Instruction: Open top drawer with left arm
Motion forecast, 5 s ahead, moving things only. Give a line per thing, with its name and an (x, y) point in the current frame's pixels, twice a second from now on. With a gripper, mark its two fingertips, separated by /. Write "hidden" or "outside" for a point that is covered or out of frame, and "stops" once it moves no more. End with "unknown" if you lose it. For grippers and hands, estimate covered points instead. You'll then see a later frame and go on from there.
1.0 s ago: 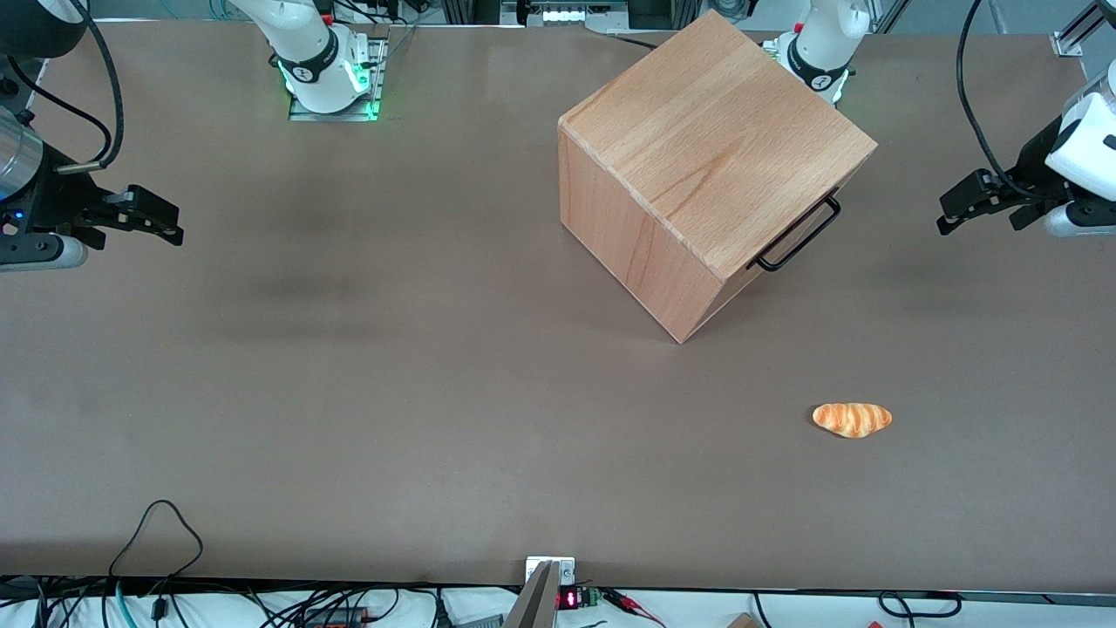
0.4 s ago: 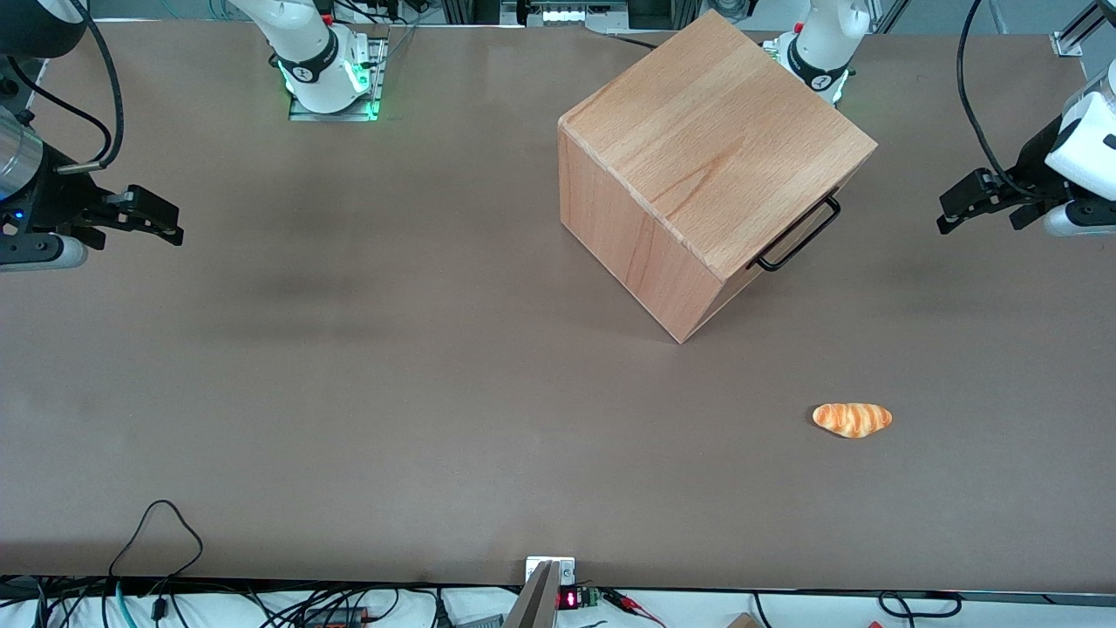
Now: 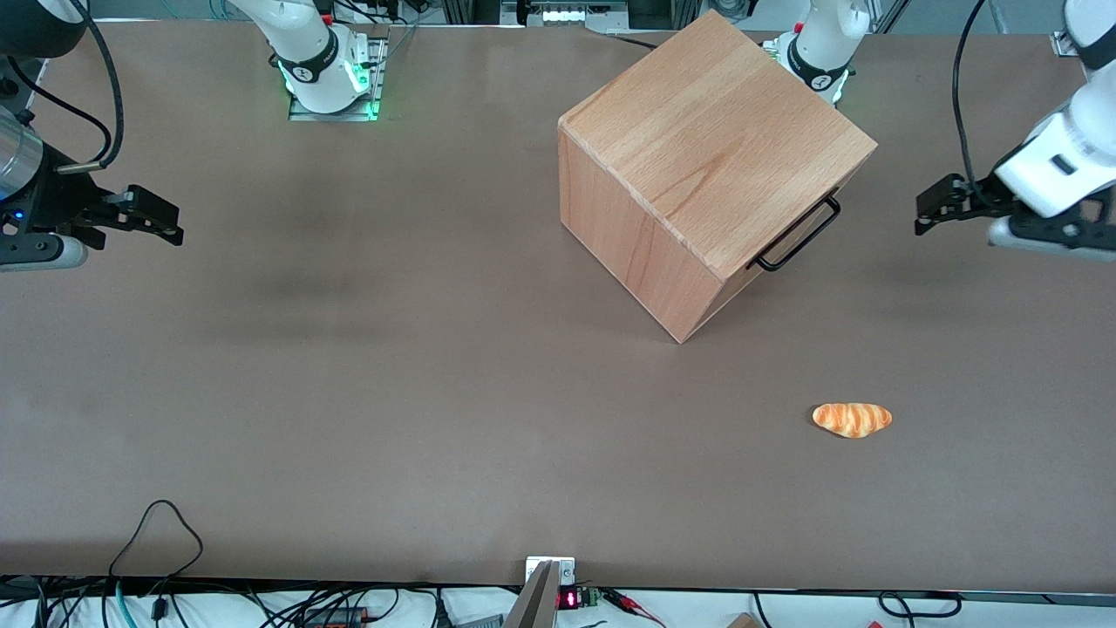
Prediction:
wooden top drawer with black handle: (727, 188) (727, 188) (727, 188) (727, 188) (727, 188) (727, 188) (727, 188) (727, 188) (727, 188) (739, 200) (783, 239)
gripper: (920, 228)/(987, 237) (865, 226)/(924, 255) (841, 238)/(888, 275) (821, 240)/(862, 279) (813, 240)/(853, 279) (802, 238)/(841, 277) (801, 239)/(838, 278) (798, 242)/(834, 281) (796, 245)/(831, 284) (813, 253)/(849, 291) (869, 287)/(915, 320)

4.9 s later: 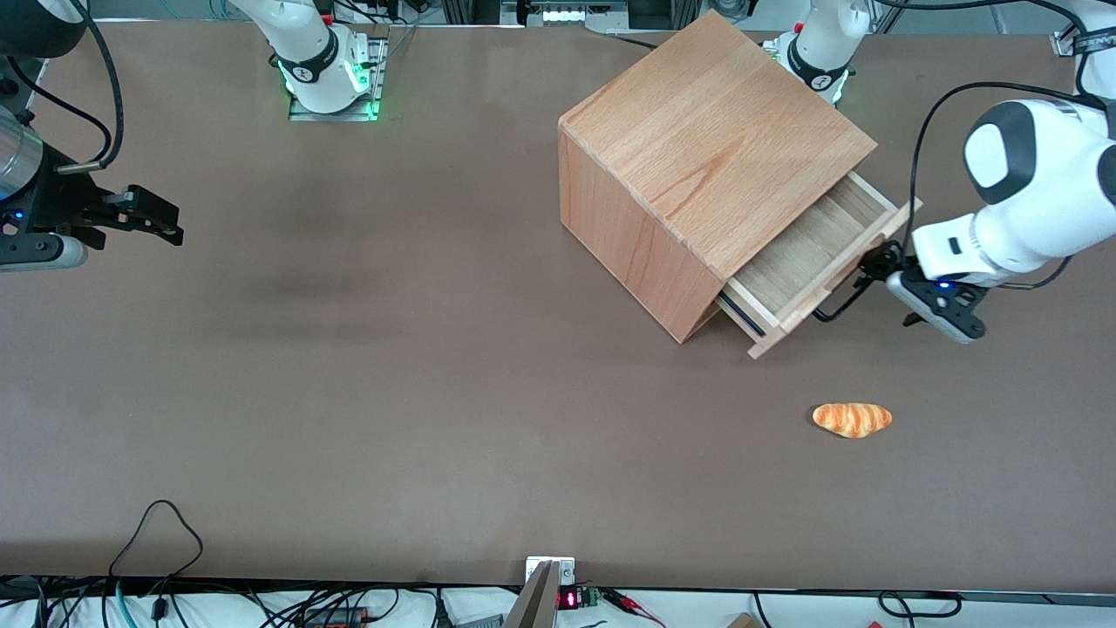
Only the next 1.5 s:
wooden top drawer with black handle: (779, 235) (810, 262) (815, 268) (820, 272)
gripper: (862, 283)/(907, 317) (903, 308)/(955, 338) (930, 318)/(988, 350) (973, 262)/(1036, 291)

